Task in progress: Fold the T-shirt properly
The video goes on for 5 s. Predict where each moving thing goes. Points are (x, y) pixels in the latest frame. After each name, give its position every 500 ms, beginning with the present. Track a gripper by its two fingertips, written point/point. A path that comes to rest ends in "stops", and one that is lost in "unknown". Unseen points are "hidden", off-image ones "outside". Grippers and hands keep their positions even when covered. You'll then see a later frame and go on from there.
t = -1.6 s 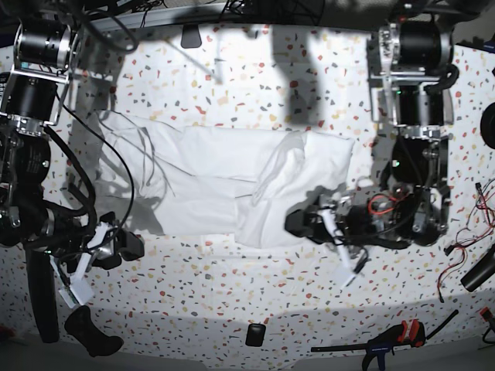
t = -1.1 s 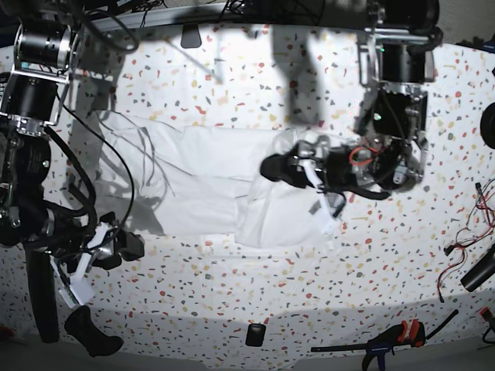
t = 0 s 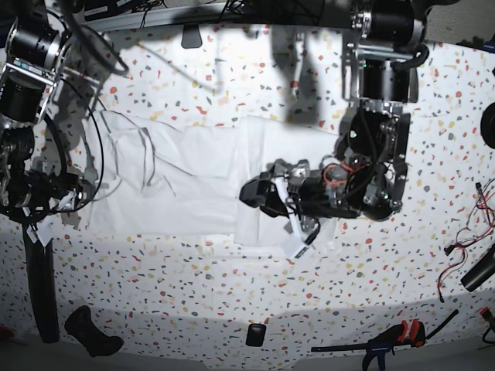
white T-shirt: (220, 181) (220, 181) (220, 181) (220, 181) (220, 181) (220, 181) (218, 180) (219, 179) (229, 193) (248, 212) (283, 220)
robot's left gripper: (259, 203)/(243, 191) (269, 194)/(253, 183) (268, 194)/(252, 183) (268, 194)/(252, 183) (268, 194)/(252, 183) (268, 194)/(252, 183) (268, 194)/(252, 183) (298, 182)/(281, 170) (296, 182)/(278, 171) (275, 190)/(257, 179) (278, 184)/(260, 172)
robot's right gripper: (87, 211)/(69, 210) (84, 223)/(67, 221) (84, 228)/(58, 226) (84, 228)/(59, 226) (61, 204)/(40, 196) (92, 188)/(76, 178) (108, 191)/(97, 181) (129, 199)/(117, 189) (126, 241)/(126, 240) (207, 282)/(206, 282) (266, 271)/(265, 271)

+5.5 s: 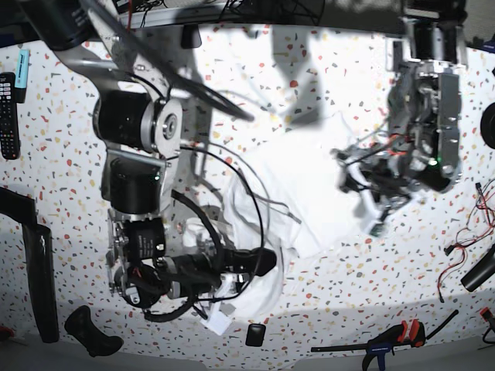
white T-shirt: (288, 209) (295, 205) (303, 201) (311, 189) (314, 185) (320, 186) (323, 189) (324, 192) (328, 190) stops
robot's left gripper: (355, 195)/(335, 184) (369, 172)/(349, 162) (368, 173)/(348, 164) (368, 173)/(347, 163) (368, 173)/(347, 164) (368, 173)/(348, 164) (376, 174)/(356, 164) (384, 191)/(364, 181) (426, 218)/(405, 207) (489, 261)/(468, 253) (416, 260)/(395, 246)
robot's right gripper: (262, 282)/(261, 282) (303, 278)/(301, 278) (320, 248)/(318, 249) (347, 207)/(346, 209) (367, 191)/(357, 204) (400, 197)/(391, 207) (421, 315)/(411, 327) (297, 324)/(280, 330) (298, 277)/(282, 284) (306, 253)/(291, 260) (320, 176)/(306, 188)

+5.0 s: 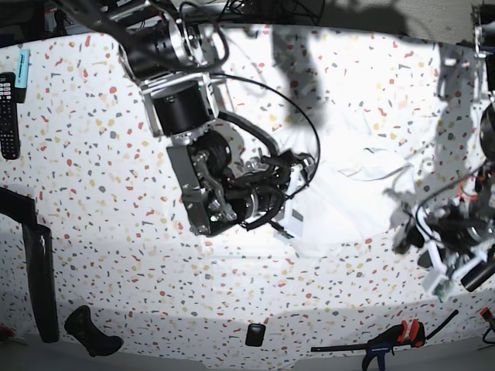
white T-shirt: (331, 187) (331, 185) (331, 185) (335, 187) (342, 189) (342, 192) (346, 192) (350, 193) (354, 188) stops
robot's left gripper: (416, 260)/(395, 246) (415, 248)/(392, 233) (338, 162)/(316, 143) (330, 130)/(310, 118) (377, 156)/(357, 144) (387, 187)/(366, 176) (405, 199)/(385, 189) (401, 197)/(381, 188) (401, 198)/(381, 189) (428, 236)/(407, 226) (413, 263)/(393, 251)
robot's right gripper: (320, 176)/(306, 188) (333, 268)/(317, 279) (316, 301)/(297, 310) (310, 252)/(294, 262) (299, 200)/(286, 214) (280, 182)/(267, 196) (291, 261)/(275, 277) (300, 211)/(285, 223) (321, 173)/(308, 182) (287, 213)/(274, 227) (185, 261)/(170, 269)

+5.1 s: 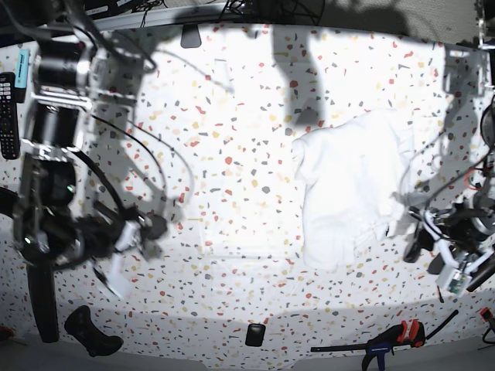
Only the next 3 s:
robot's left gripper: (423, 265)/(402, 253) (443, 222)/(420, 208) (447, 120)/(425, 107) (445, 32)/(424, 19) outside outside outside
robot's right gripper: (164, 247)/(148, 255) (113, 195)/(96, 207) (79, 97)/(59, 108) (86, 4)/(65, 11) outside outside outside

